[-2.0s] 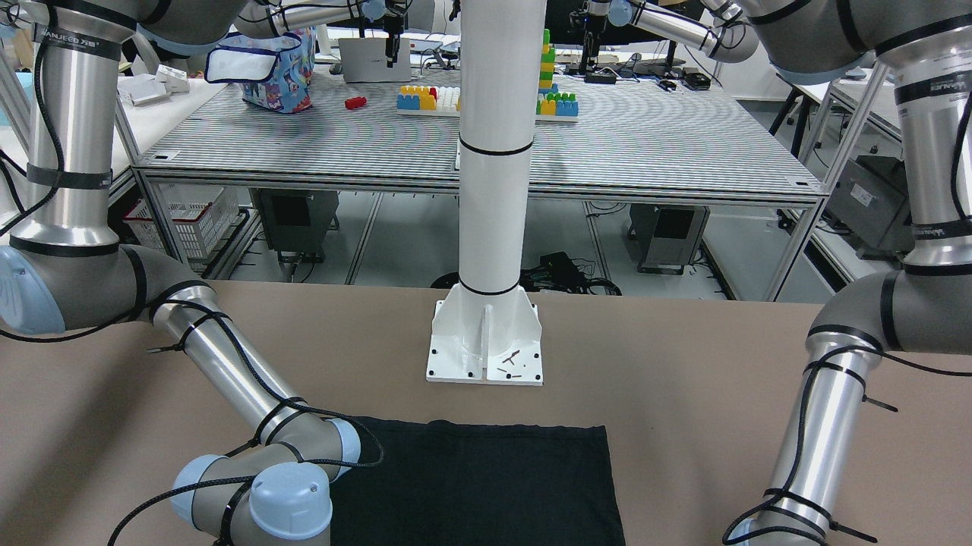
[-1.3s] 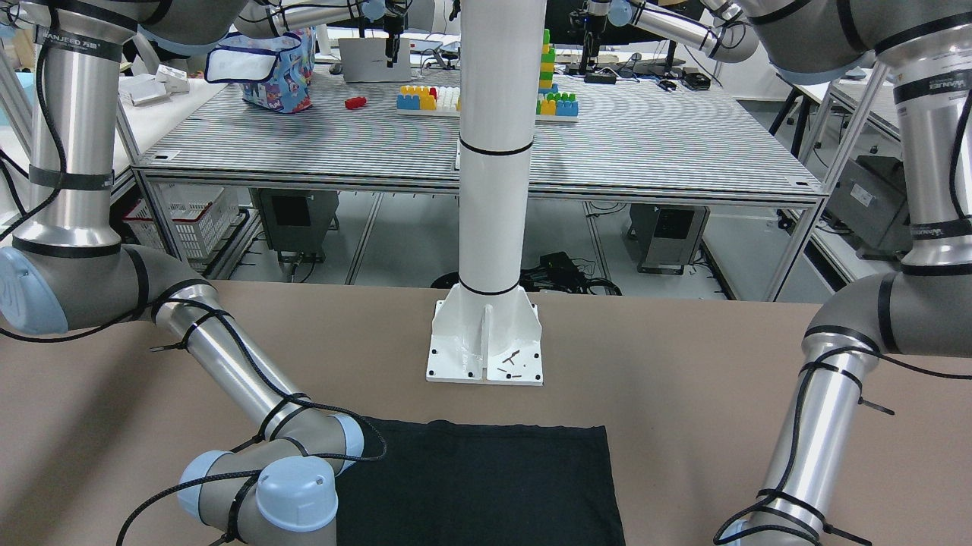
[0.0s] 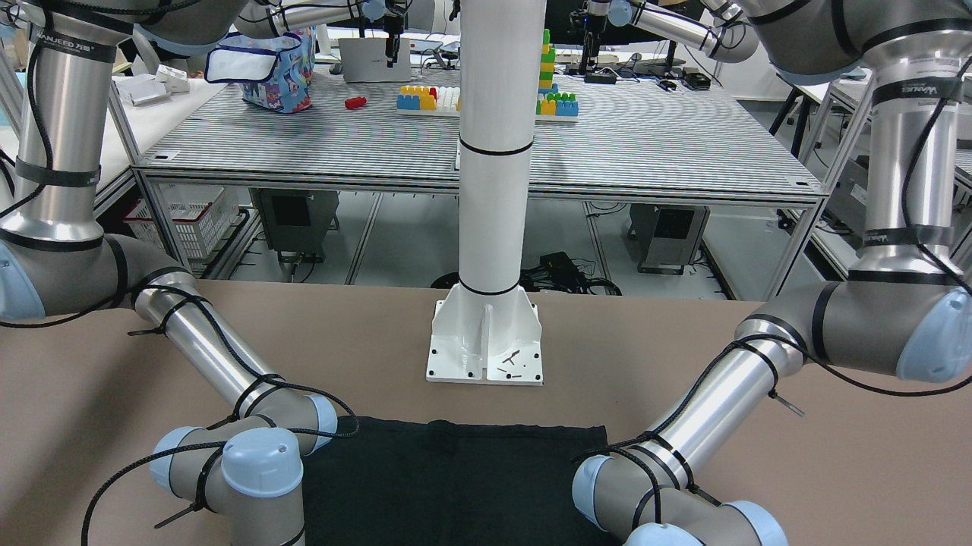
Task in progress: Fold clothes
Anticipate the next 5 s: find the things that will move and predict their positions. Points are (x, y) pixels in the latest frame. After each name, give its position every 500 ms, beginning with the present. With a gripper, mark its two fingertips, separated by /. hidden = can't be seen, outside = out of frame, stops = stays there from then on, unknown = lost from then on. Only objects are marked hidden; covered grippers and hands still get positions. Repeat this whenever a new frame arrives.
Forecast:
right gripper: outside outside outside outside outside (573, 461)/(629, 470) (575, 456)/(629, 465) (576, 445)/(625, 452) (578, 434)/(621, 439) (582, 431)/(616, 435) (587, 431)/(611, 434)

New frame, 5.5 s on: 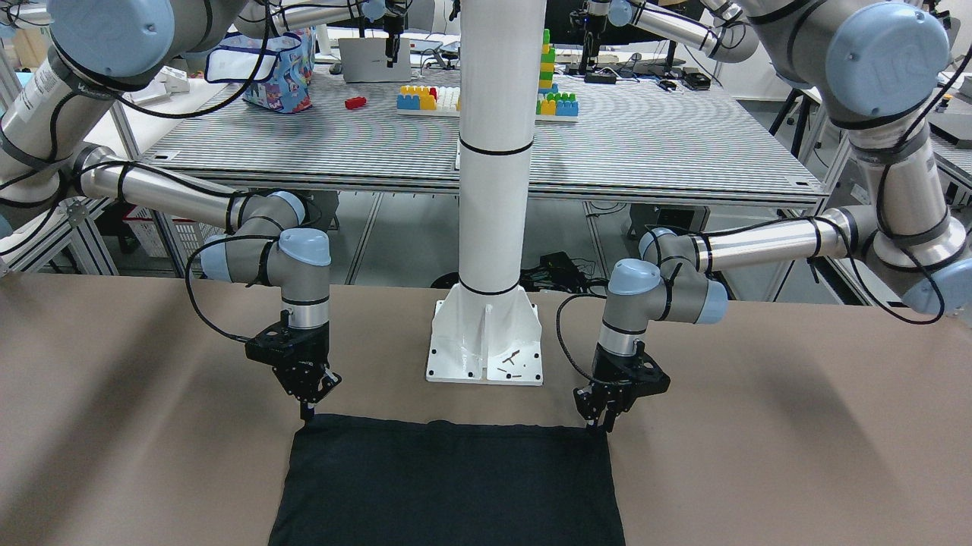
black T-shirt: (448, 485) (449, 485) (465, 473) hidden hidden hidden hidden hidden hidden hidden hidden
left gripper: (304, 417)/(310, 420) (304, 416)/(310, 418) (312, 387)/(319, 388) outside outside outside outside outside outside outside outside
right gripper: (592, 431)/(606, 434) (595, 420)/(601, 421) (611, 387)/(617, 389) outside outside outside outside outside outside outside outside

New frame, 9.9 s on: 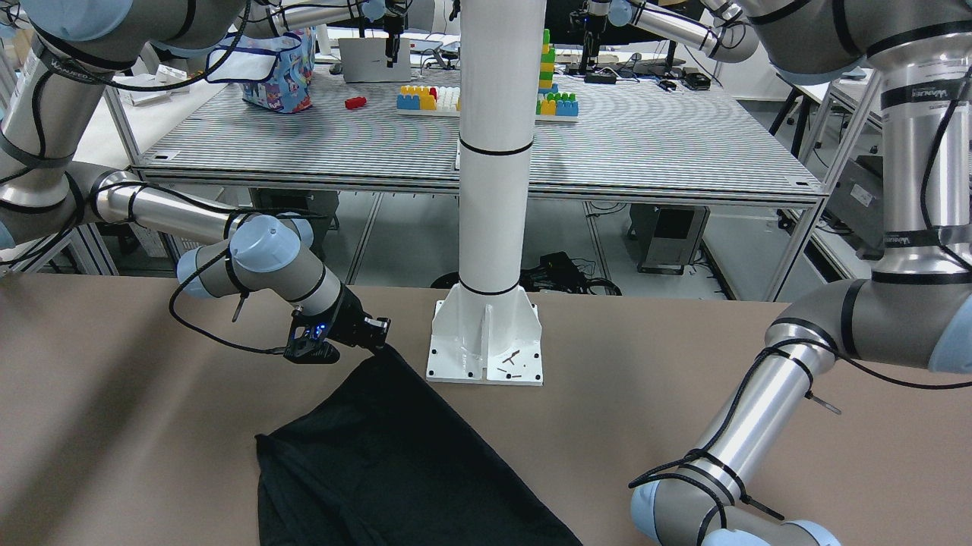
black T-shirt: (390, 473) (391, 475) (391, 477) (396, 478) (409, 480) (421, 482) (465, 496) (486, 504) (492, 508) stops
left gripper: (381, 350)/(386, 347) (372, 381)/(391, 380) (363, 412)/(396, 413) (358, 437)/(400, 440) (360, 453)/(403, 456) (362, 469)/(406, 472) (378, 483)/(416, 474) (388, 492)/(423, 480) (394, 500)/(428, 489) (405, 500)/(433, 491) (419, 498)/(439, 491)

